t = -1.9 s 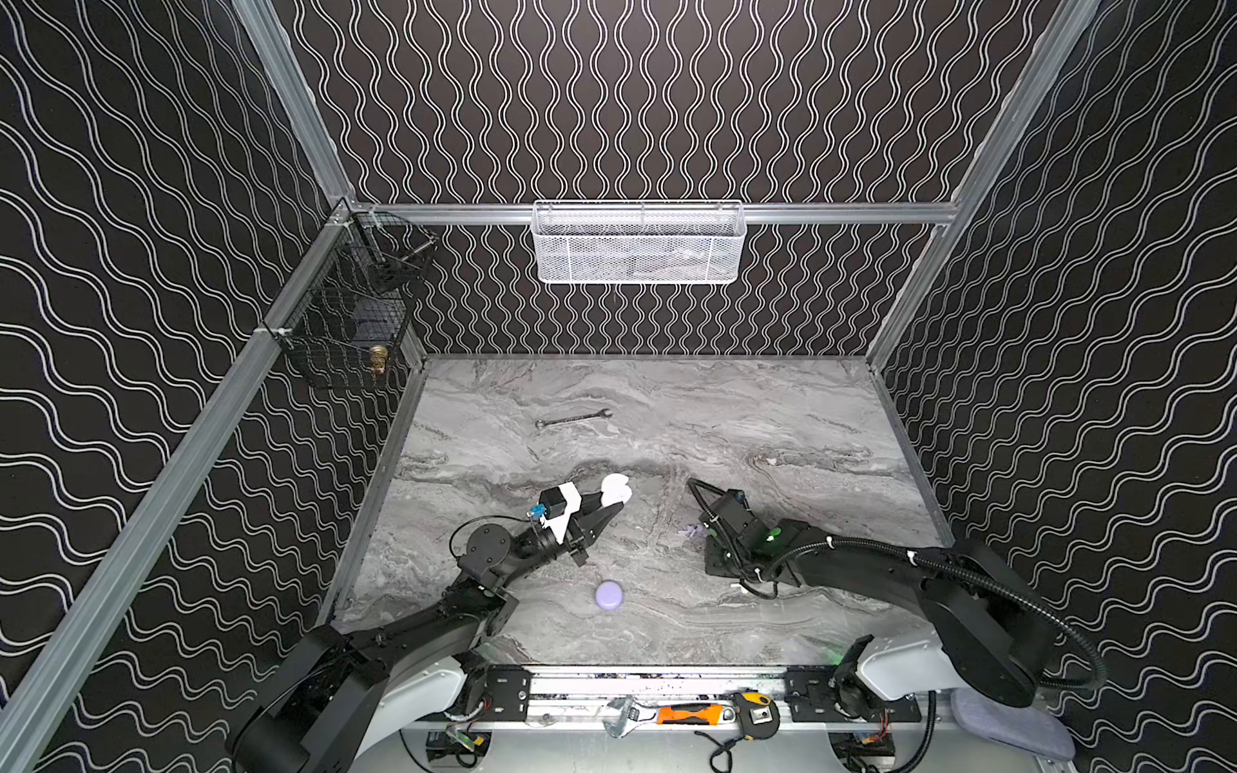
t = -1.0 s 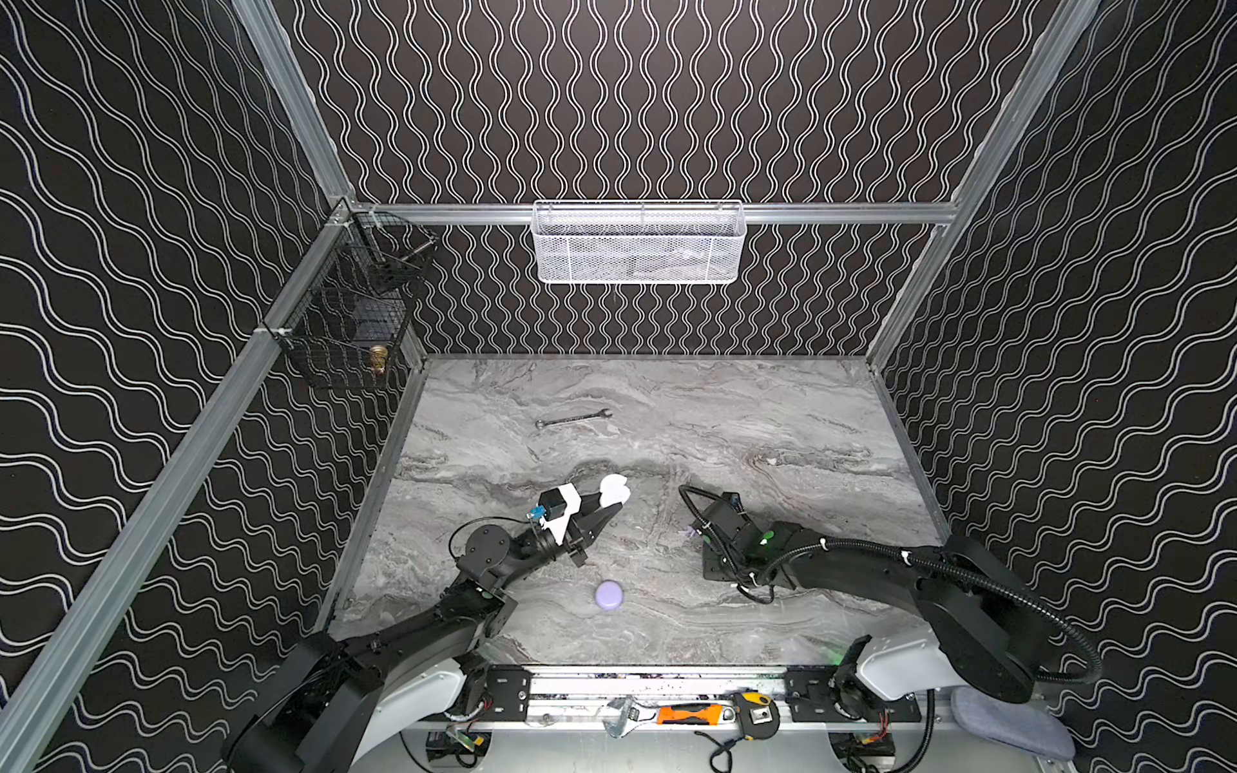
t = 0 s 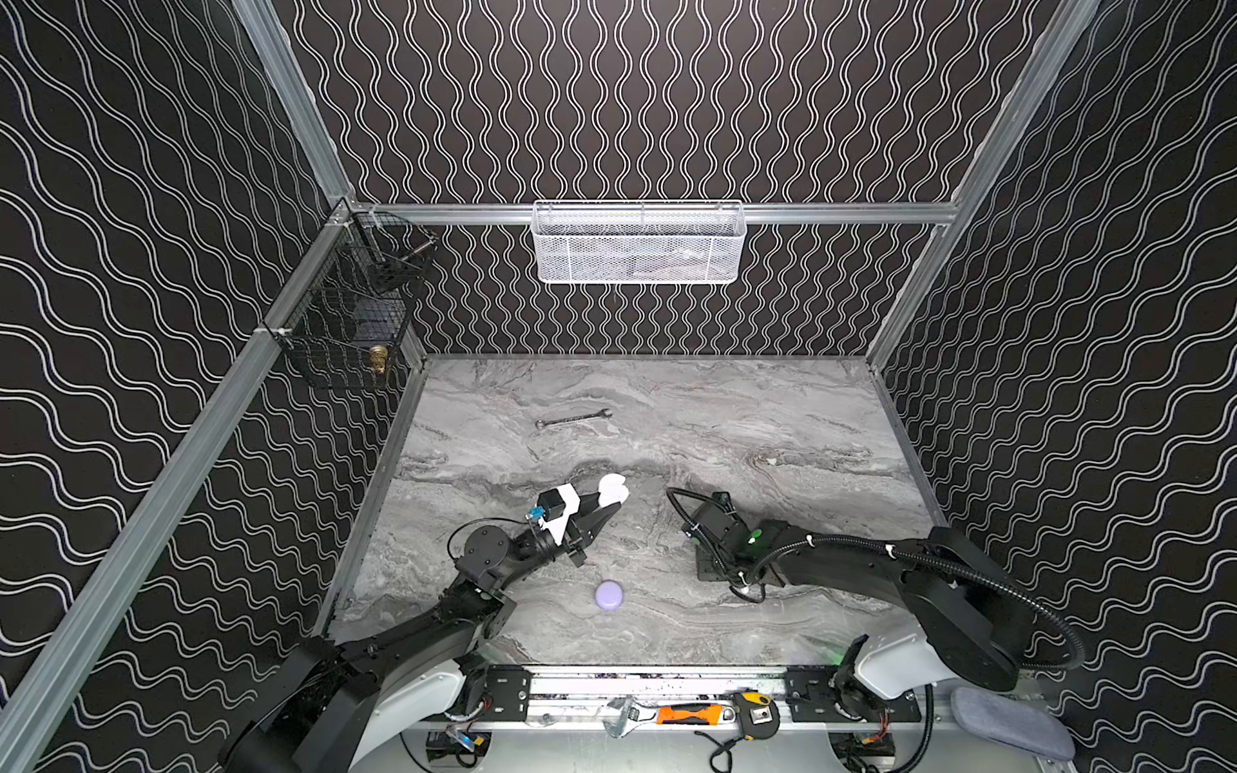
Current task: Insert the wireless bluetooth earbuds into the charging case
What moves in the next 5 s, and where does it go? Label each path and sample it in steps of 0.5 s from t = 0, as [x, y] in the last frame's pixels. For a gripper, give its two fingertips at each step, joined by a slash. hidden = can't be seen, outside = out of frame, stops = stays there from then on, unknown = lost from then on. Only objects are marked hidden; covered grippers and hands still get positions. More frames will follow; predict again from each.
white charging case: [613, 491] [613, 491] [614, 496] [619, 507] [619, 514] stops
robot's left gripper: [613, 494]/[618, 501] [613, 494]/[618, 501] [614, 497]/[618, 505] [621, 510]/[624, 519] [623, 520]/[626, 530] stops
robot's right gripper: [706, 560]/[718, 559] [708, 559]/[716, 558] [703, 550]/[709, 549] [670, 506]/[678, 503] [641, 523]/[647, 518] [632, 521]/[638, 516] [610, 521]/[617, 516] [611, 517]/[618, 512] [613, 524]/[620, 518] [605, 526]/[624, 511] [631, 518]/[655, 499]

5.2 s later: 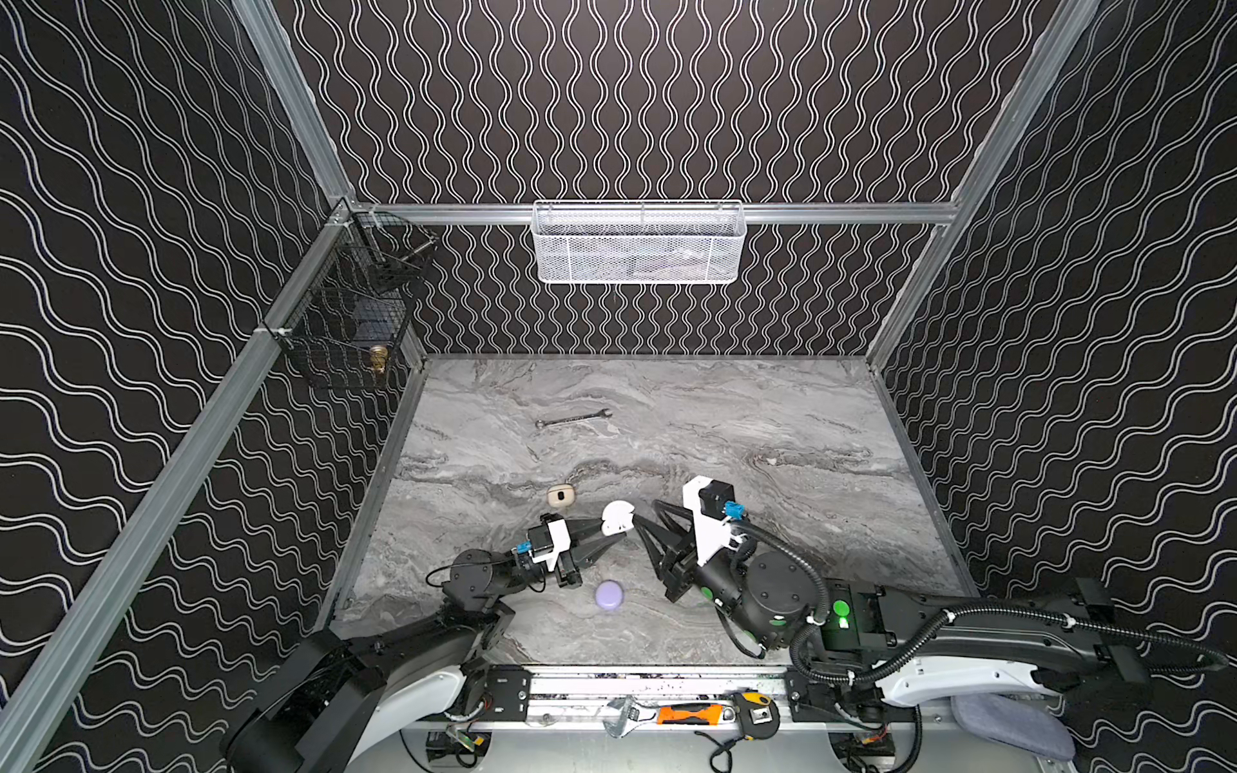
robot's right gripper: [635, 518]/[653, 505] [667, 500]/[681, 497] [724, 588]/[741, 591] [715, 593]/[747, 600] [704, 576]/[732, 580] [701, 565]/[730, 569] [705, 563]/[728, 564] [711, 562]/[728, 562] [712, 560]/[723, 560] [701, 538]/[707, 538] [664, 479]/[671, 478]

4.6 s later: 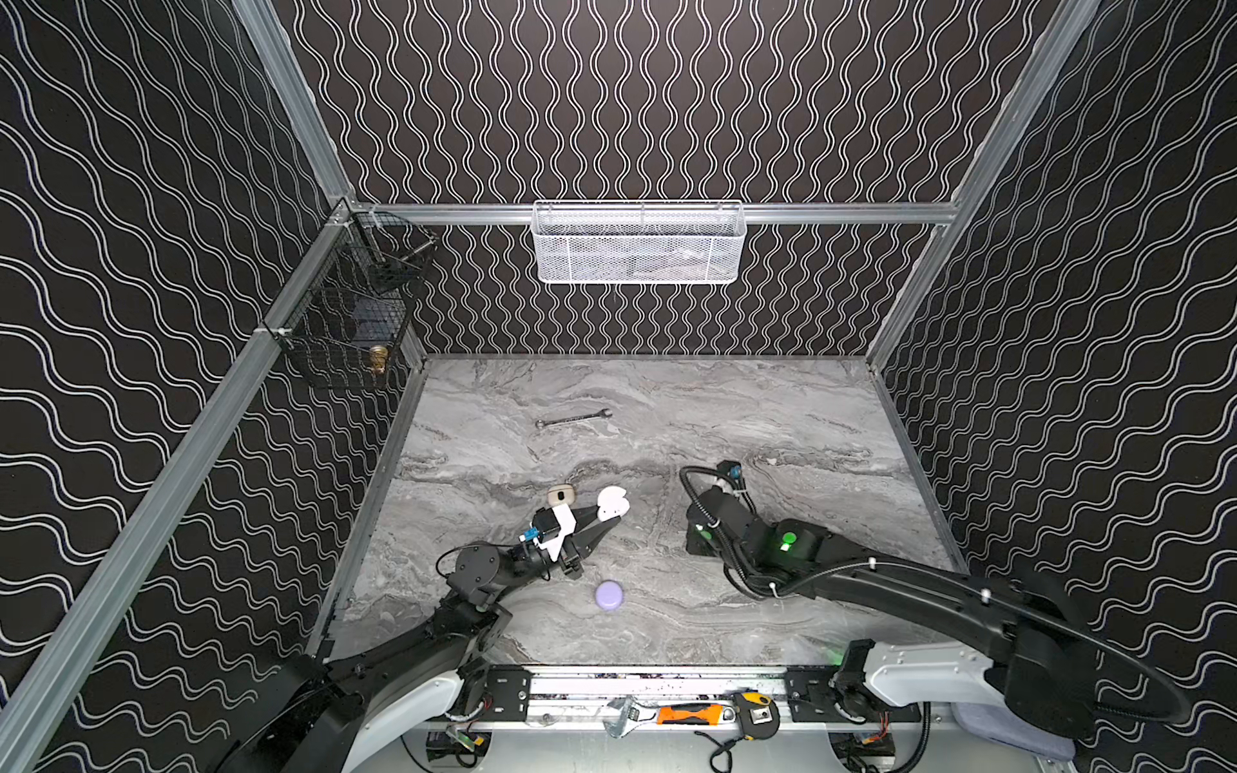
white charging case: [613, 502] [612, 505] [609, 506] [607, 506] [607, 506] [607, 506] [607, 506] [612, 510] [616, 516] [609, 498] [581, 478]
robot's left gripper: [613, 507]/[618, 515] [611, 508]/[616, 517] [611, 509]/[615, 518] [610, 509]/[614, 518] [610, 509]/[614, 518] [610, 510]/[614, 518] [609, 509]/[613, 518] [612, 512]/[617, 521] [617, 516]/[621, 524] [616, 518]/[620, 526] [579, 476]/[586, 478]
robot's right gripper: [693, 518]/[699, 518] [656, 480]/[663, 478] [621, 489]/[628, 487] [613, 492]/[620, 489] [614, 493]/[621, 491] [612, 497]/[619, 495] [610, 503]/[624, 497] [641, 449]/[659, 446] [600, 470]/[612, 467] [612, 500]/[623, 496] [665, 417]/[684, 417]

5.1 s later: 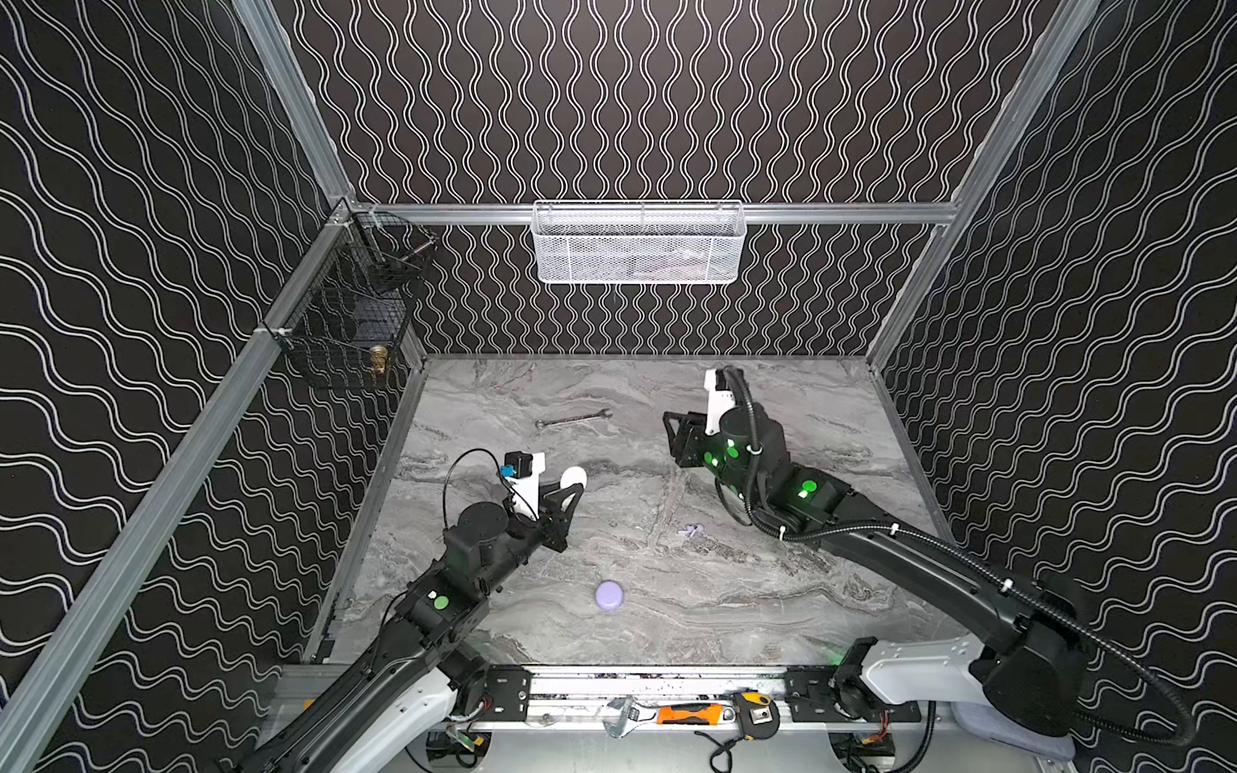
white charging case: [574, 479] [600, 501] stops
purple charging case: [609, 595] [609, 595] [609, 595] [609, 595] [609, 595] [609, 595] [611, 599] [611, 588] [611, 512] [630, 499] [615, 520]
robot's left gripper: [573, 485]/[580, 487] [601, 519]/[607, 520] [621, 497]/[627, 498] [580, 480]/[619, 486] [521, 509]/[561, 511] [518, 515]/[557, 518] [519, 516]/[557, 518] [530, 508]/[561, 511] [553, 459]/[579, 472] [565, 514]/[583, 538] [571, 524]/[584, 550]
robot's right gripper: [665, 416]/[687, 415] [648, 513]/[673, 499] [657, 561]/[682, 539] [625, 589]/[653, 551] [603, 613]/[620, 573] [602, 608]/[610, 583] [605, 619]/[615, 586] [608, 612]/[616, 587] [600, 523]/[615, 496] [619, 510]/[636, 482] [606, 532]/[620, 501]

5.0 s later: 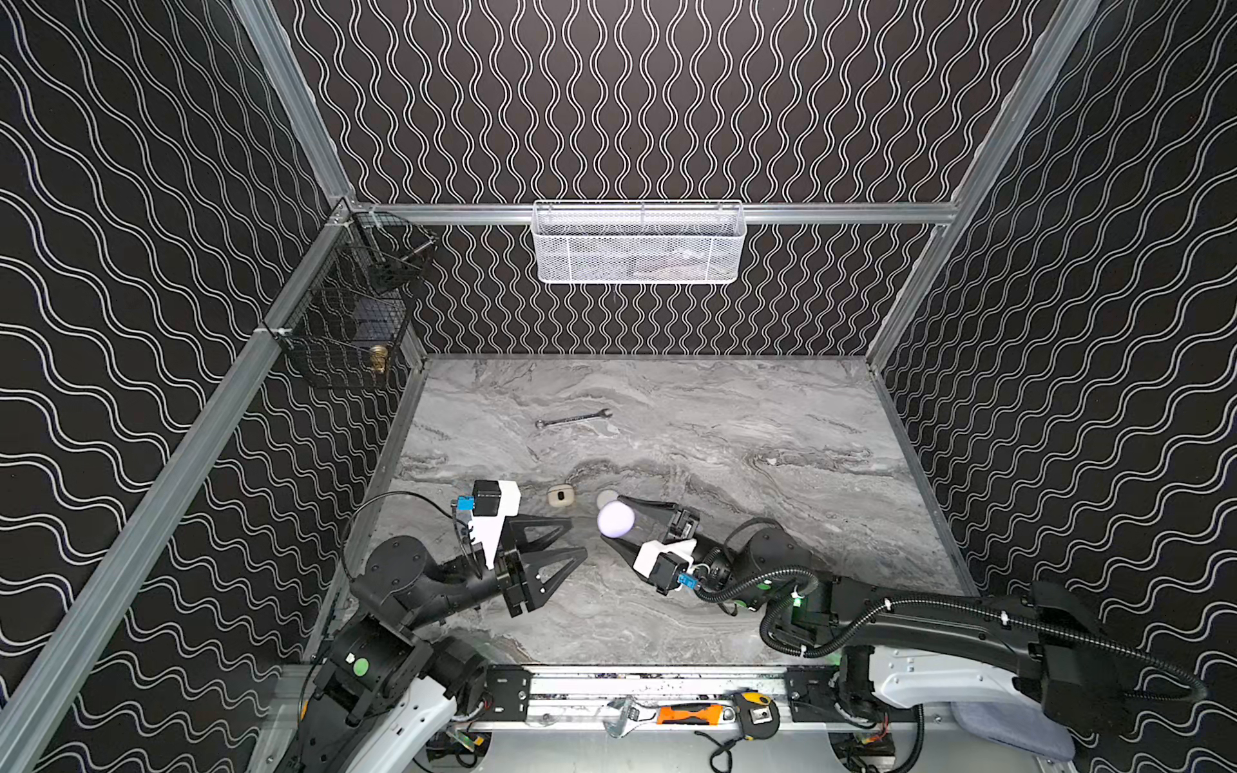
purple charging case: [615, 520] [603, 524] [591, 522] [586, 524] [588, 522] [587, 524] [591, 529] [602, 537] stops
robot's left gripper: [571, 524]/[584, 550] [576, 520]/[587, 540] [583, 520]/[592, 538] [584, 522]/[590, 534] [584, 523]/[589, 532] [587, 525]/[590, 532] [585, 527]/[590, 535] [599, 542]/[601, 552] stops
robot's right gripper: [606, 532]/[620, 501] [595, 538]/[607, 507] [583, 535]/[595, 504] [577, 537]/[589, 506] [578, 534]/[591, 504] [580, 536]/[593, 506] [621, 568]/[639, 525] [607, 549]/[620, 517] [615, 518]/[627, 495] [686, 446]/[702, 442] [694, 509]/[709, 509]

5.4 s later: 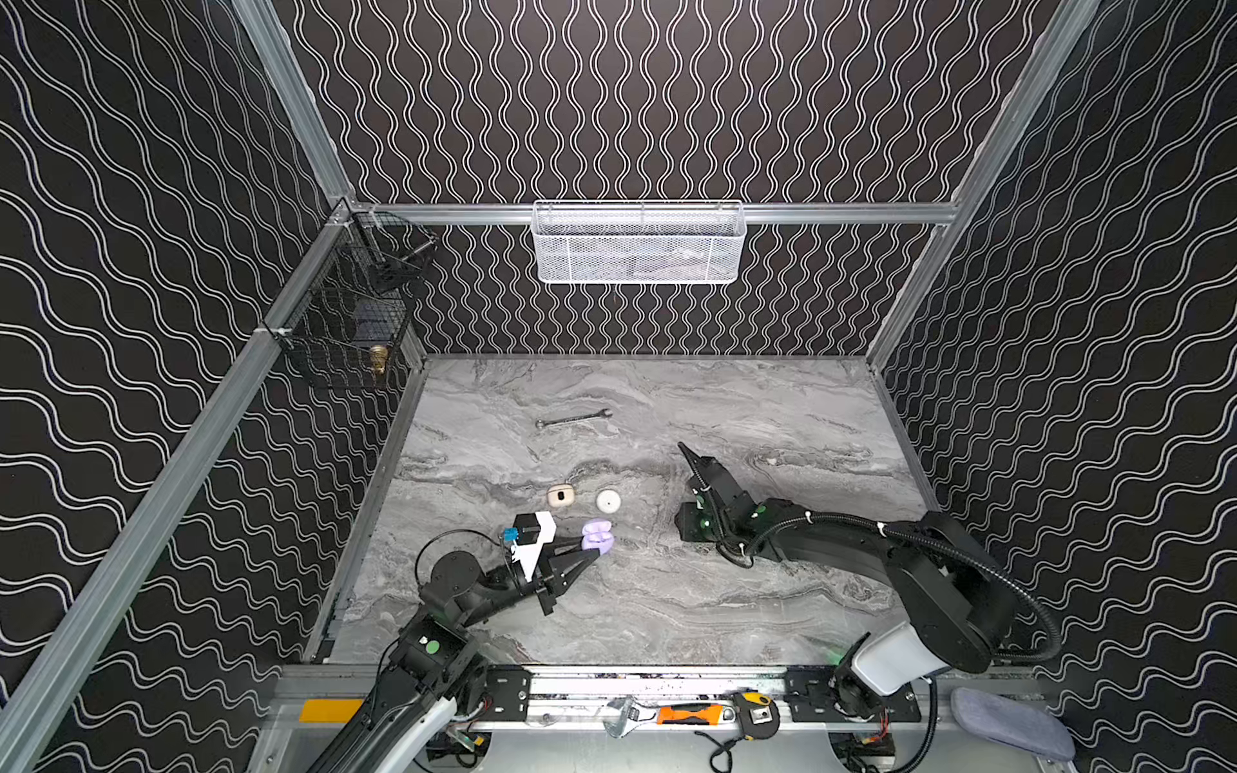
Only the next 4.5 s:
robot's right gripper: [676, 518]/[691, 518] [676, 523]/[694, 523] [653, 528]/[674, 525] [675, 542]/[690, 539] [676, 534]/[678, 534] [677, 524]/[686, 524] [665, 519]/[691, 515] [661, 528]/[681, 523] stops

